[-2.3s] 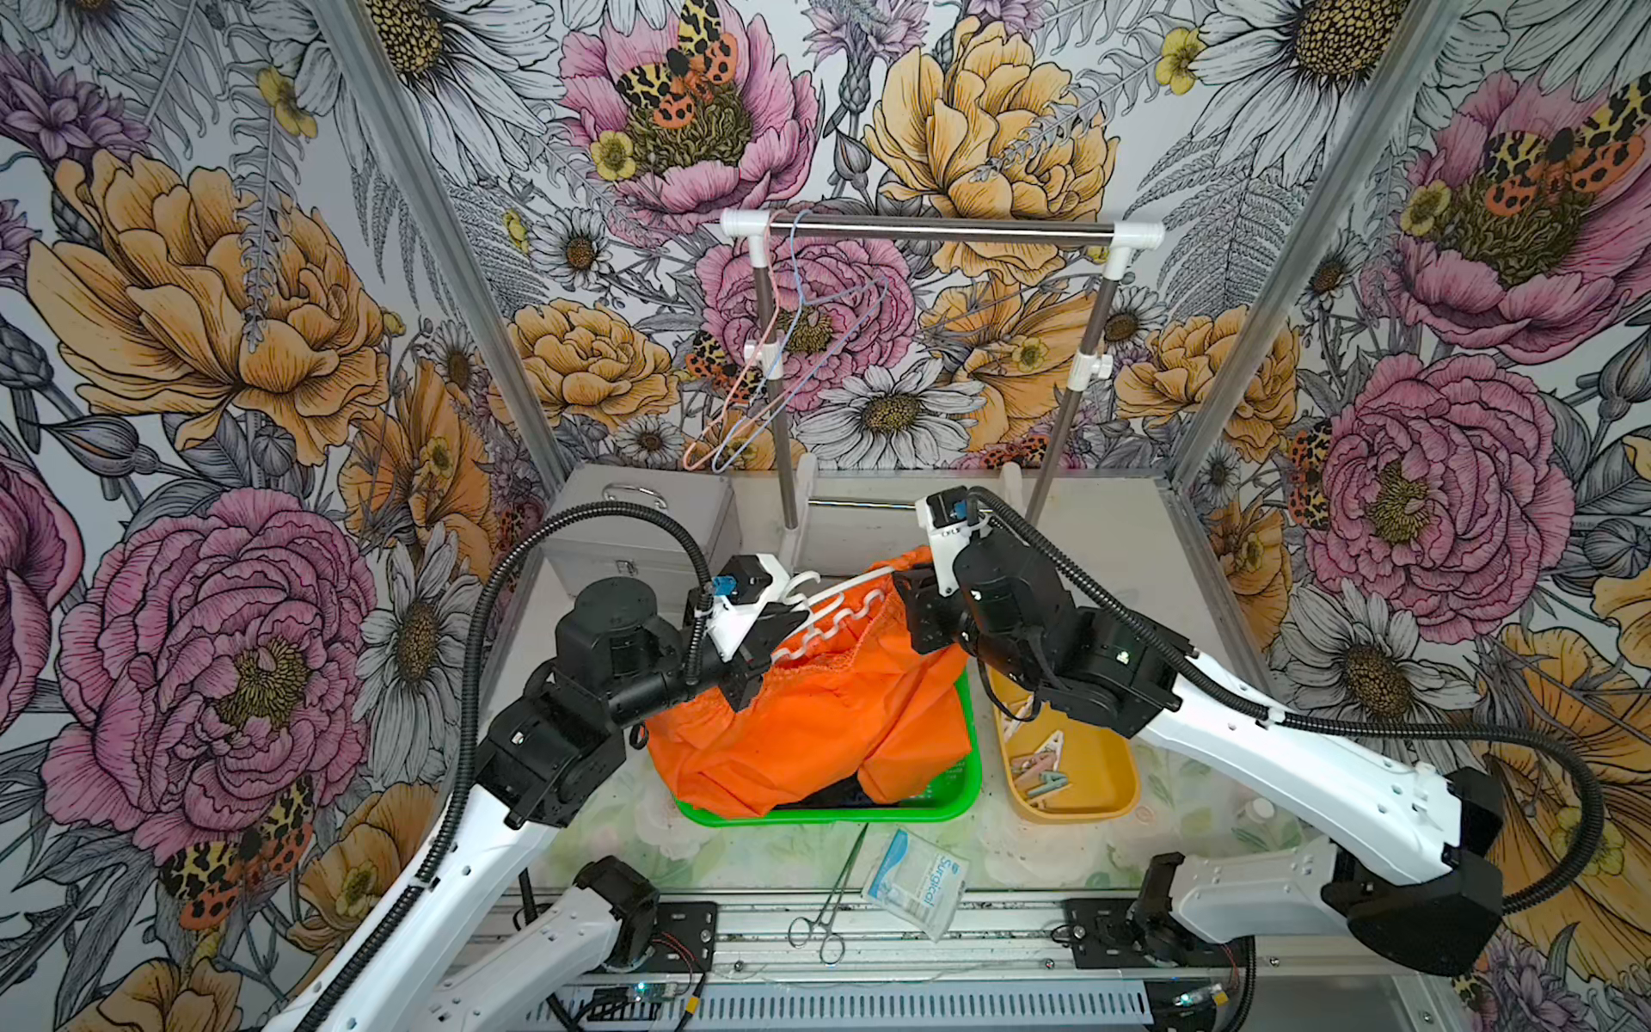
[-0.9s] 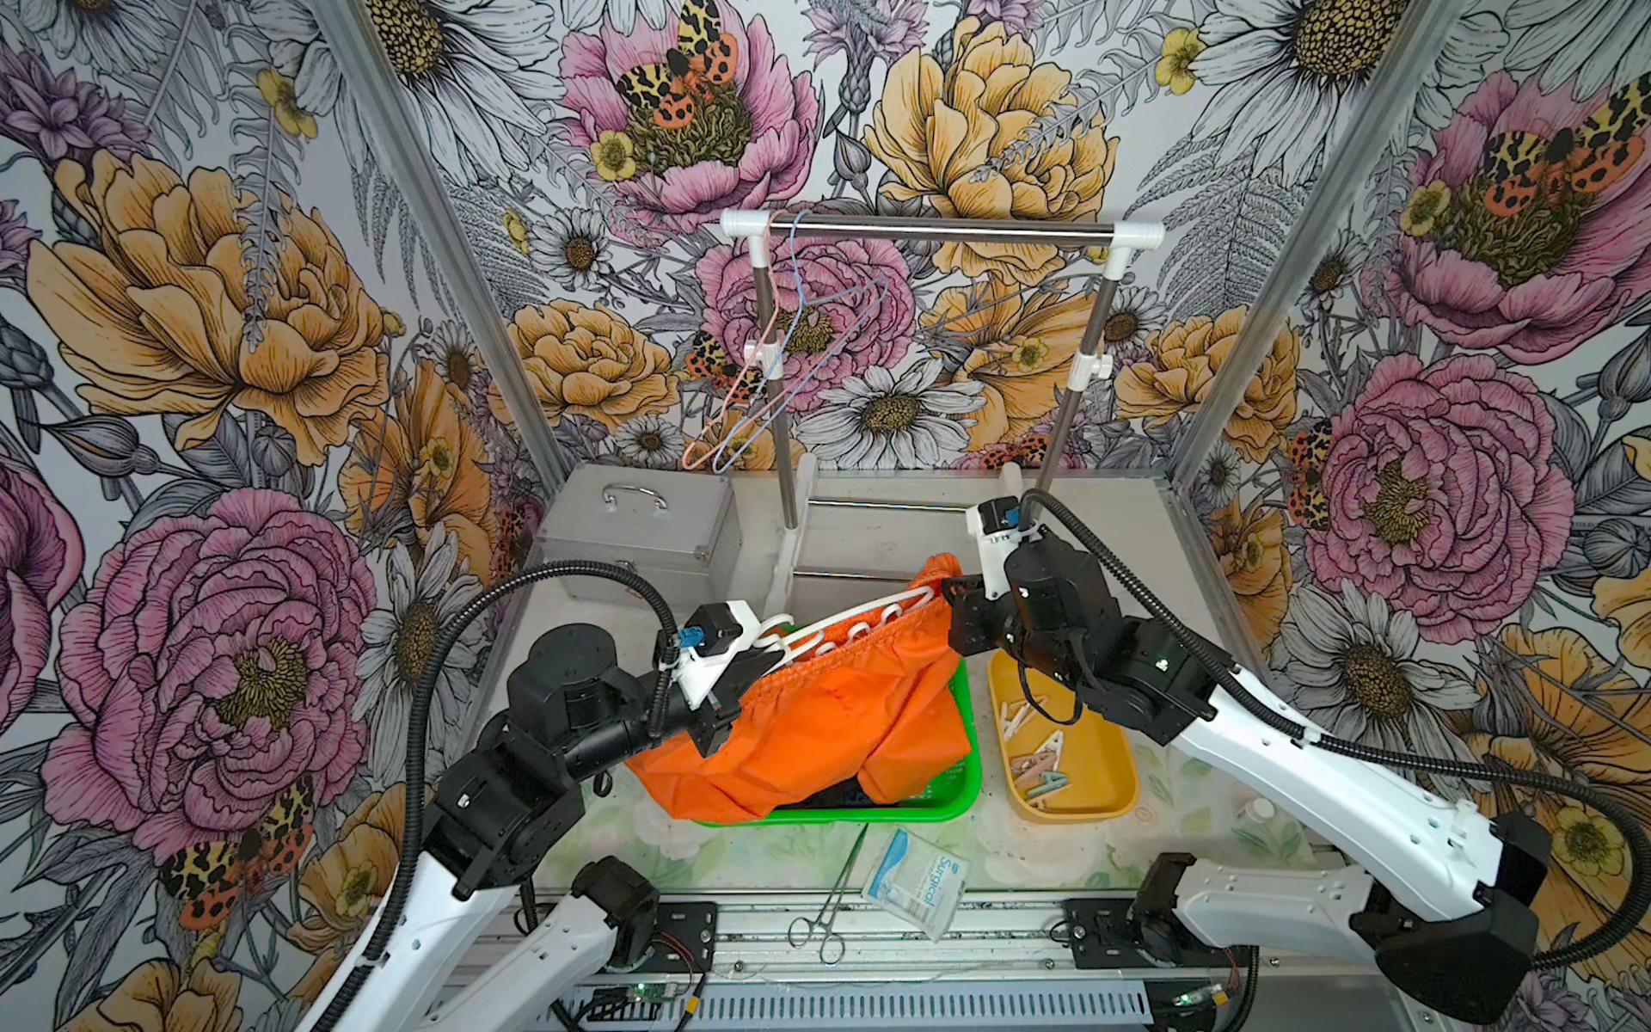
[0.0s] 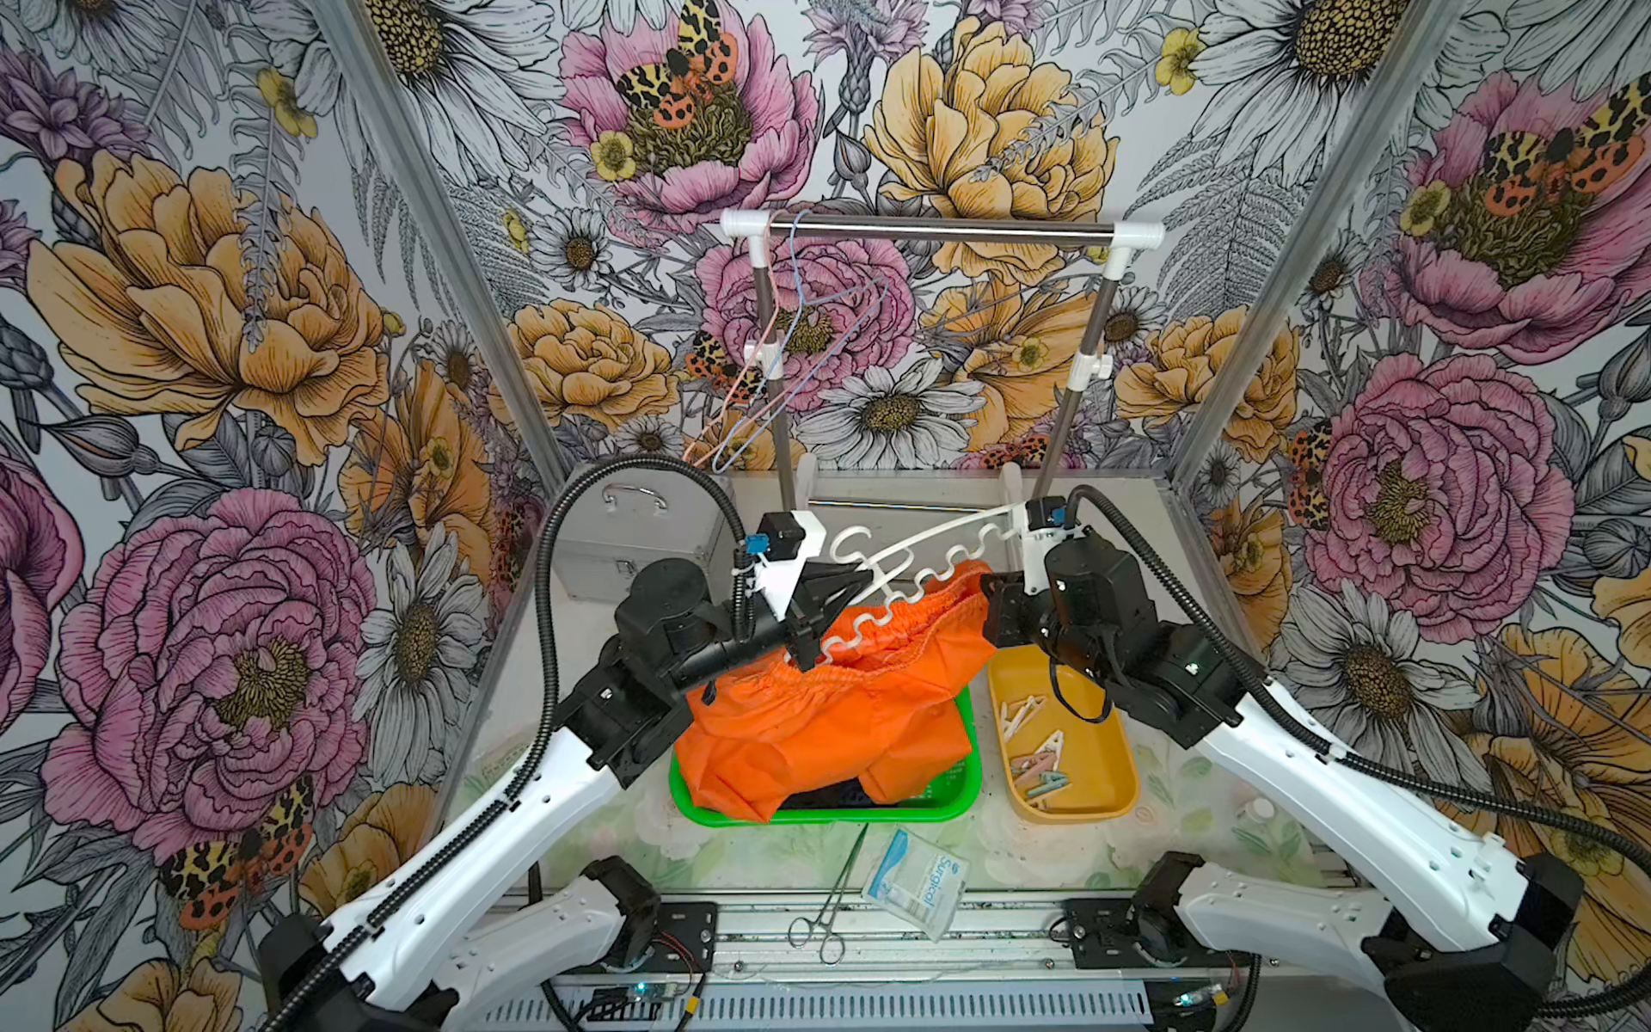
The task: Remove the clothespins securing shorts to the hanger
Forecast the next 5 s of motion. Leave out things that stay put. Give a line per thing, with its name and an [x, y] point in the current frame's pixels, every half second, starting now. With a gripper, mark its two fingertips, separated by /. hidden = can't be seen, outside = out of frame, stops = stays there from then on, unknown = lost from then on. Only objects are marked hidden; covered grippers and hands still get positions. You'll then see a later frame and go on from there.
white plastic hanger: [887, 570] [885, 498] [846, 462] [745, 506] [724, 550] [730, 553] [730, 556] [728, 553] [730, 541] [752, 504] [786, 437]
left gripper: [867, 565]/[872, 578] [859, 488]/[864, 498] [805, 467]/[810, 477] [706, 513]/[716, 524] [695, 543]/[702, 553] [709, 536]/[717, 546] [719, 531]/[727, 542] [725, 522]/[733, 532] [735, 503]/[742, 514] [764, 465]/[770, 478] [799, 403]/[804, 416]
right gripper: [980, 586]/[988, 575] [993, 586]/[1001, 575] [980, 591]/[988, 580] [886, 634]/[894, 624] [840, 676]/[848, 666] [840, 688]/[848, 677] [845, 682]/[855, 672] [852, 671]/[866, 658] [865, 652]/[893, 632] [889, 628]/[928, 605] [918, 599]/[958, 577]

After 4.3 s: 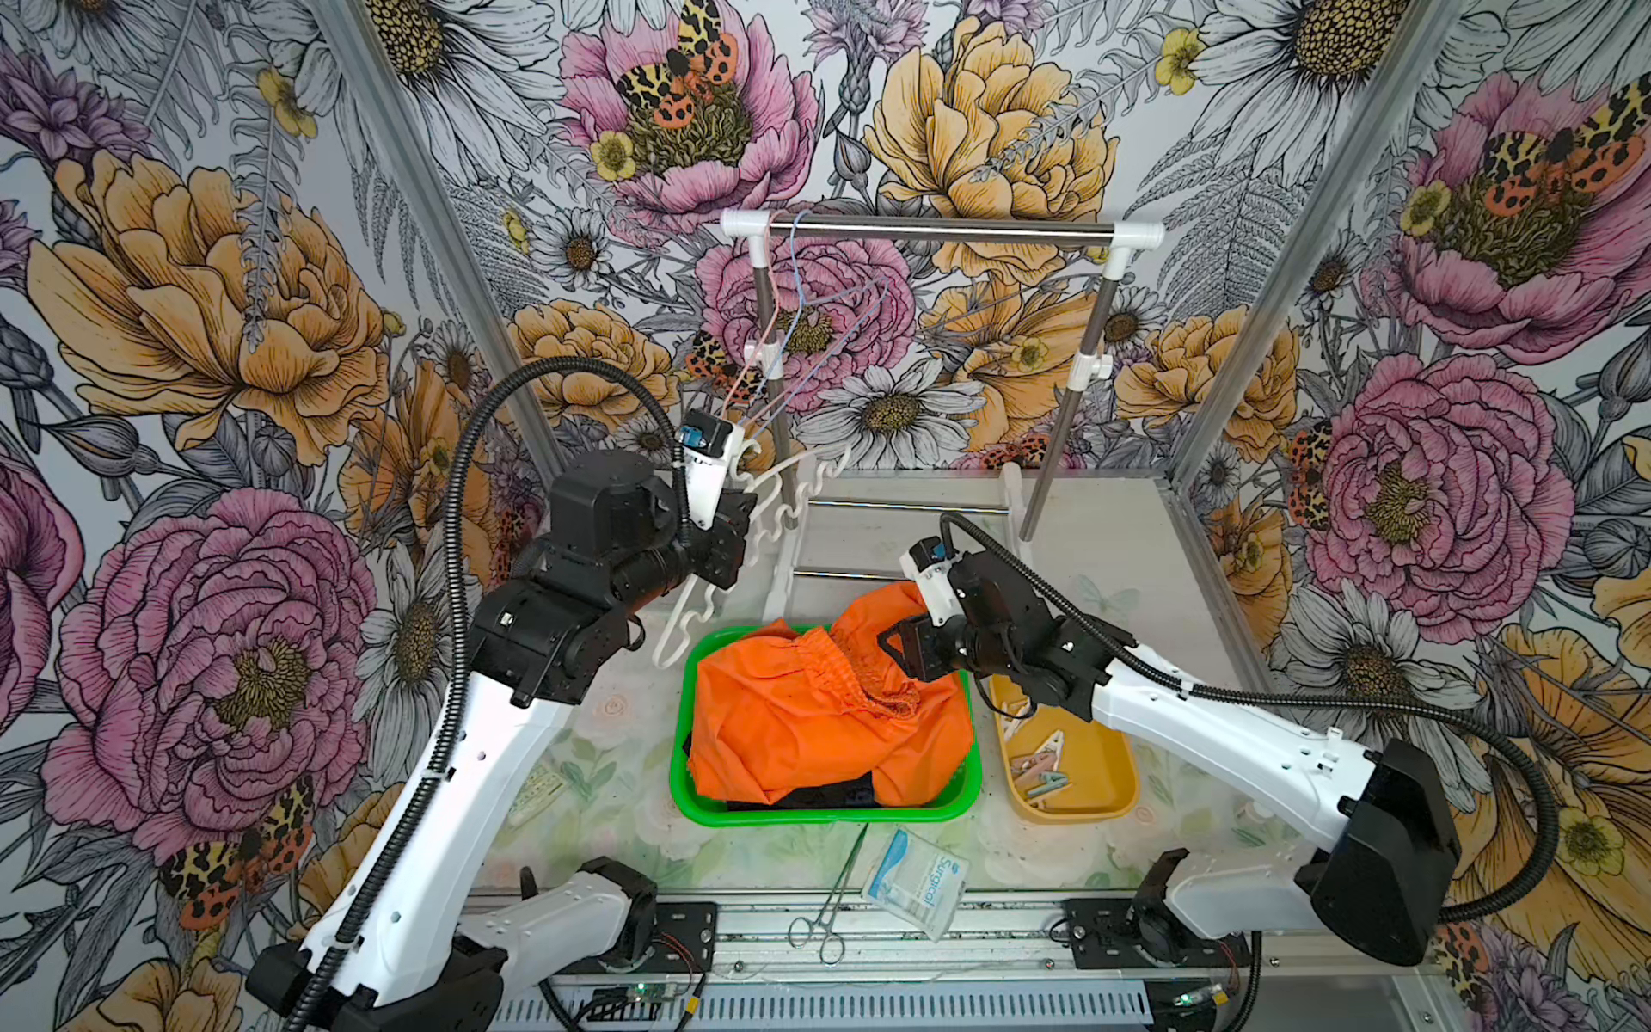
white plastic hanger: [738, 531] [772, 464] [807, 396] [823, 353] [827, 328] [831, 294] [836, 289] [846, 284] [844, 295] [846, 305] [851, 315]
left gripper: [751, 490]/[756, 503] [785, 428]/[790, 441] [820, 366]/[825, 378] [832, 324]/[838, 336] [831, 295]/[836, 308] [823, 266]/[828, 279] [831, 261]/[836, 273] [841, 255]/[846, 268] [833, 263]/[851, 273] [804, 303]/[837, 315] [743, 391]/[796, 413]
right gripper: [877, 640]/[916, 617] [906, 611]/[946, 589] [935, 582]/[976, 561] [946, 574]/[988, 553] [945, 580]/[988, 560] [942, 591]/[985, 570] [936, 596]/[980, 578] [931, 601]/[975, 583] [925, 606]/[970, 586] [936, 602]/[988, 588] [975, 585]/[1041, 588]

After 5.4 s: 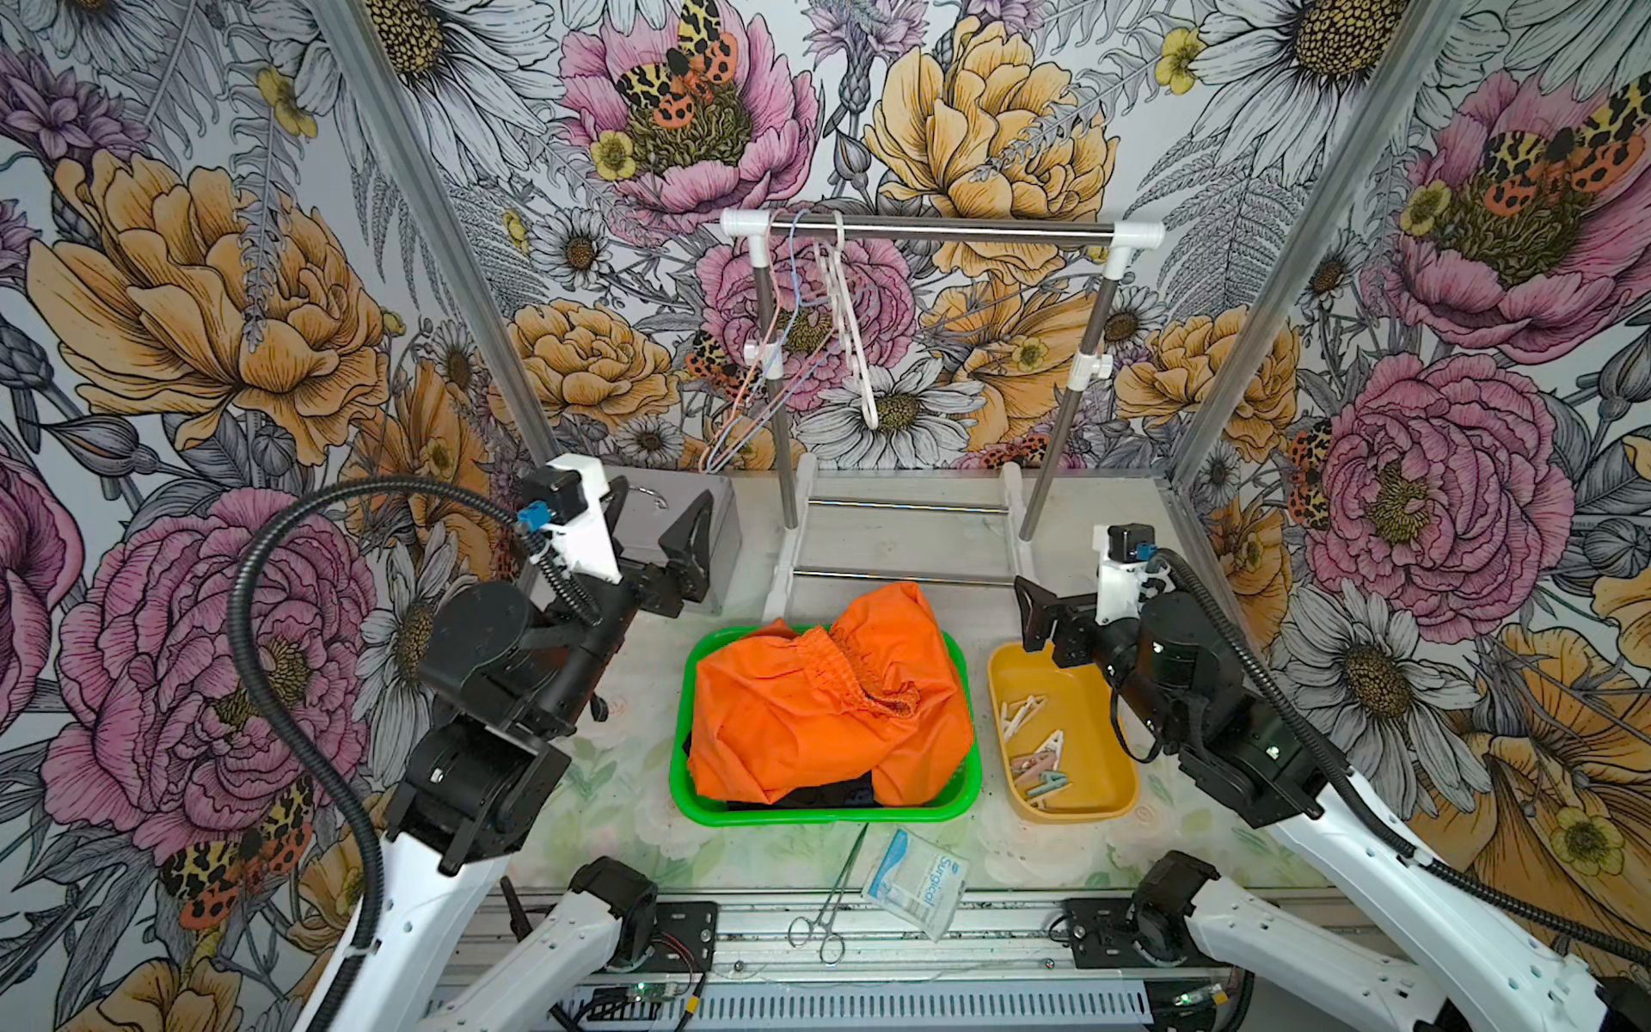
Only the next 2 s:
left gripper: [627, 477]/[709, 493] [603, 550]/[667, 552] [602, 594]/[652, 589] [624, 601]/[671, 597] [635, 601]/[684, 599]
right gripper: [1016, 578]/[1089, 591] [1057, 600]/[1119, 606] [1089, 611]/[1147, 615] stops

